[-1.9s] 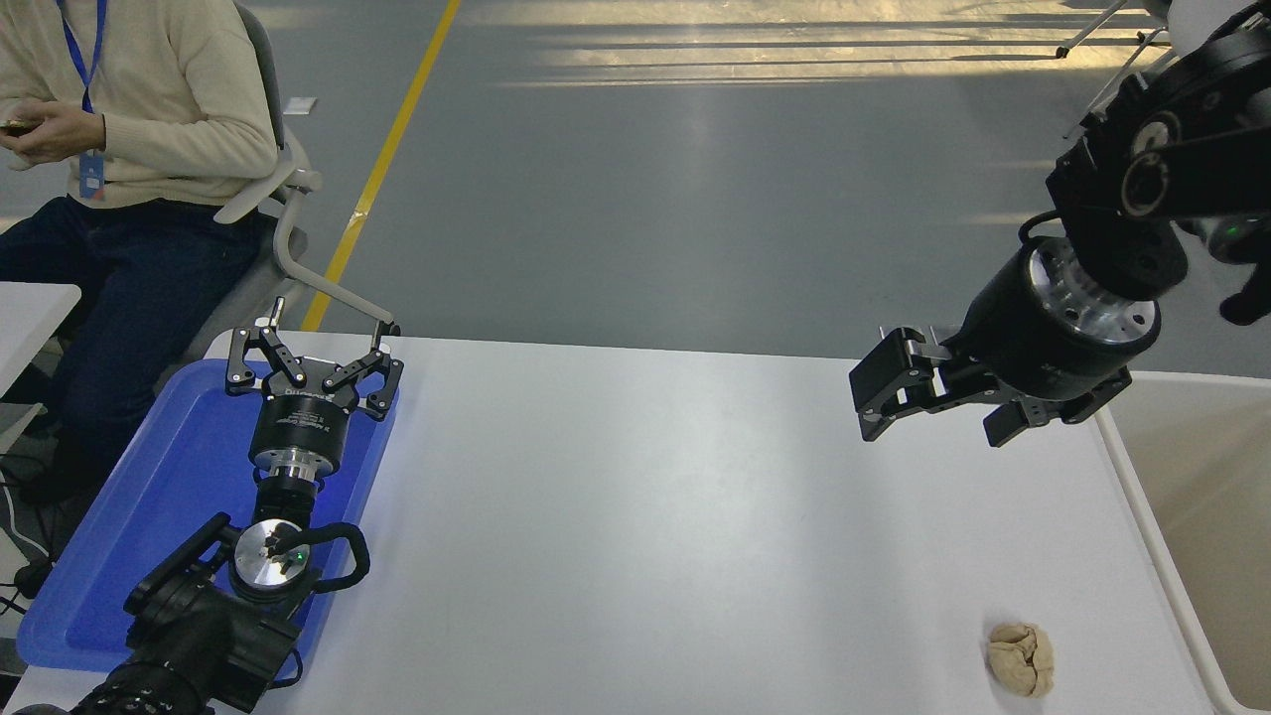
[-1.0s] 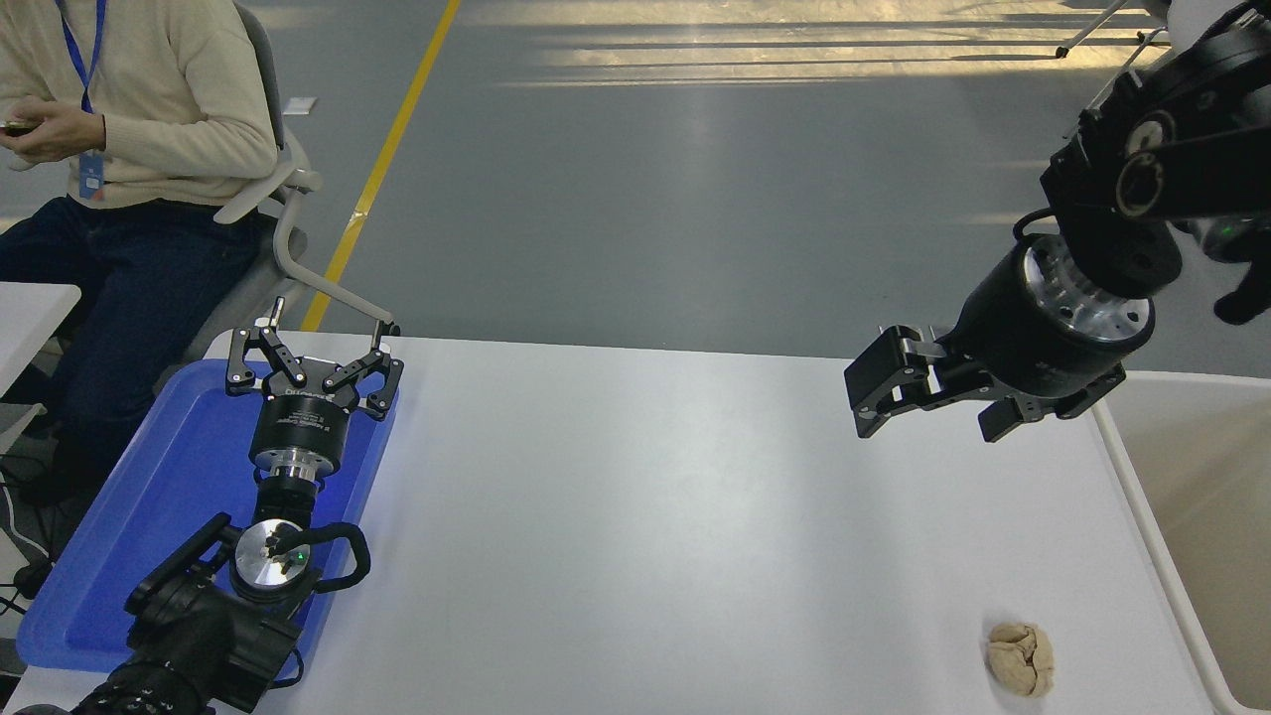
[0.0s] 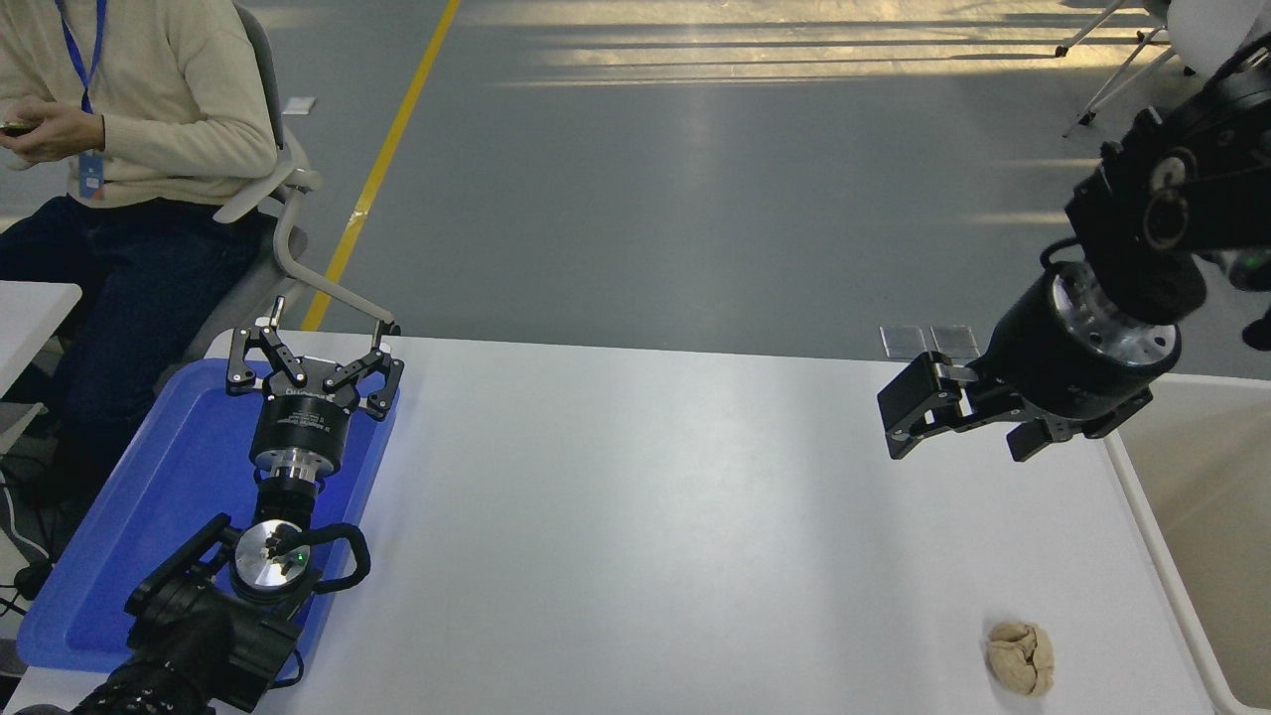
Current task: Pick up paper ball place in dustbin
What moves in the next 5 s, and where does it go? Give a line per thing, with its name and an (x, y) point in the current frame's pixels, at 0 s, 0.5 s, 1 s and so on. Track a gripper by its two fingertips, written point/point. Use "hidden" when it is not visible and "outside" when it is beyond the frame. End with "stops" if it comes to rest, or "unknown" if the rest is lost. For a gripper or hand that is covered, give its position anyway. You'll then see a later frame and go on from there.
crumpled brown paper ball: (1021, 659) (1021, 659) (1021, 659) (1021, 659) (1021, 659) (1021, 659) (1017, 663) (1032, 646) (1091, 550) (1137, 464) (1155, 447)
robot's right gripper: (912, 448)/(1023, 452) (991, 505)/(1097, 513) (1021, 589)/(1120, 594) (1011, 642)/(1102, 646) (986, 652)/(1070, 654) (992, 652)/(1044, 652) (1012, 652)/(1012, 652) (1027, 635)/(1027, 635) (1079, 539)/(1079, 539) (1131, 446)/(1131, 446) (1145, 433)/(1145, 433)

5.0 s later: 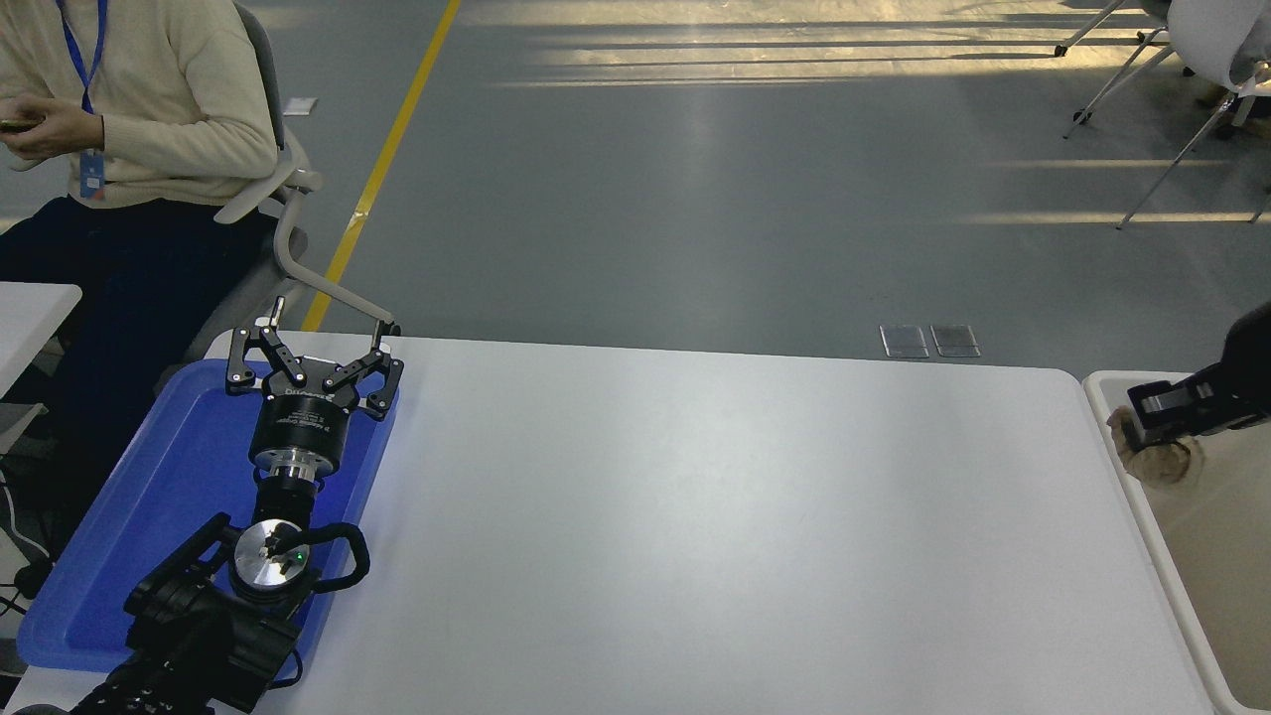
crumpled brown paper ball: (1156, 447) (1252, 447) hidden hidden hidden (1237, 546) hidden hidden hidden hidden hidden
robot's right gripper: (1146, 433)/(1146, 433) (1250, 437)/(1250, 437) outside outside outside (1237, 531)/outside (1188, 528)/outside (1188, 470)/outside (1181, 331)/(1218, 397) (1088, 248)/(1059, 322) (960, 229)/(904, 298)

